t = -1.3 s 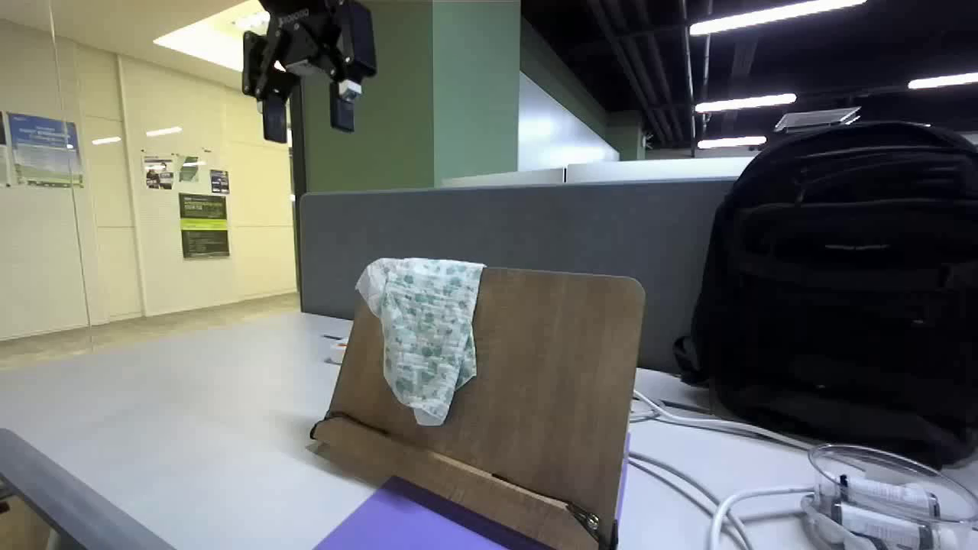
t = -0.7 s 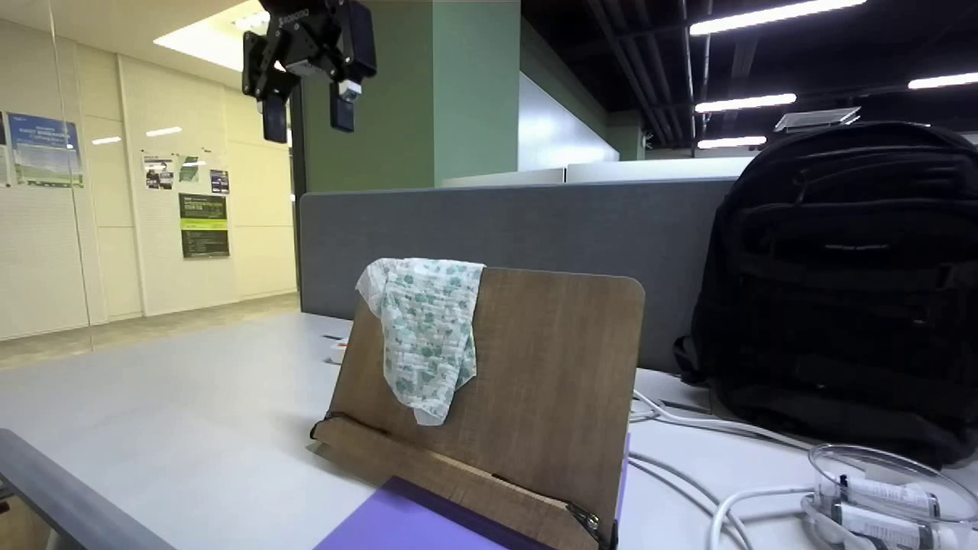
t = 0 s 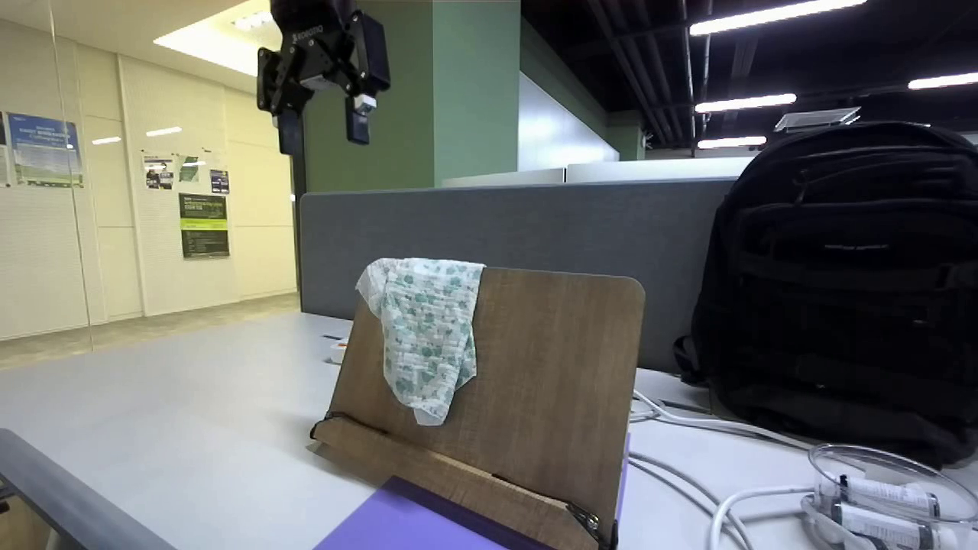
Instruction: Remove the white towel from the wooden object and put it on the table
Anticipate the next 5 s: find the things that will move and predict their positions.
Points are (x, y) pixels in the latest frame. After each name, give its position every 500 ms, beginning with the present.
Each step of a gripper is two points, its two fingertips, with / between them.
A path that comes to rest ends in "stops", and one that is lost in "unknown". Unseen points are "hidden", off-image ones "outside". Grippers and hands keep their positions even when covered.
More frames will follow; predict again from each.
white towel with green pattern: (425, 330) (425, 330) (425, 330) (425, 330) (419, 331) (399, 327) (338, 293) (304, 331) (287, 376) (288, 400) (290, 405)
black two-finger gripper: (292, 153)/(358, 142) (346, 208)/(409, 198) (366, 251)/(429, 246) (375, 275)/(429, 274) (385, 284)/(415, 285) (383, 284)/(391, 285) (336, 250)/(342, 251) (303, 285)/(309, 287) (279, 326)/(290, 326) (277, 326)/(307, 324) (287, 306)/(332, 302)

